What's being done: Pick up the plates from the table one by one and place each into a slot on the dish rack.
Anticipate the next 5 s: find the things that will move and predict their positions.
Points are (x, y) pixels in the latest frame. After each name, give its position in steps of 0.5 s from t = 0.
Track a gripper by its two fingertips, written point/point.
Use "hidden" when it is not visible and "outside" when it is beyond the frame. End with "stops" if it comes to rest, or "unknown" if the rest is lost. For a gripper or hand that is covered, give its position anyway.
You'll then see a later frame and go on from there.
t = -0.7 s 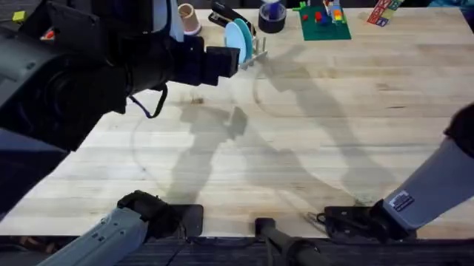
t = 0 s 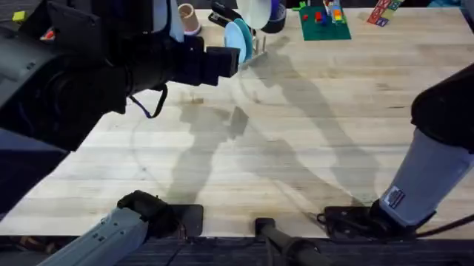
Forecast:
pale green plate: (254, 6) (259, 4) (263, 1) (264, 0) (258, 4) (255, 13) (254, 20) (253, 26) (252, 30) (251, 33) (251, 36)
robot's right gripper: outside outside outside outside outside (259, 3)/(259, 3) (259, 3)/(259, 3) (256, 18)/(256, 18) (256, 19)/(256, 18) (254, 19)/(258, 17) (255, 23)/(261, 20)

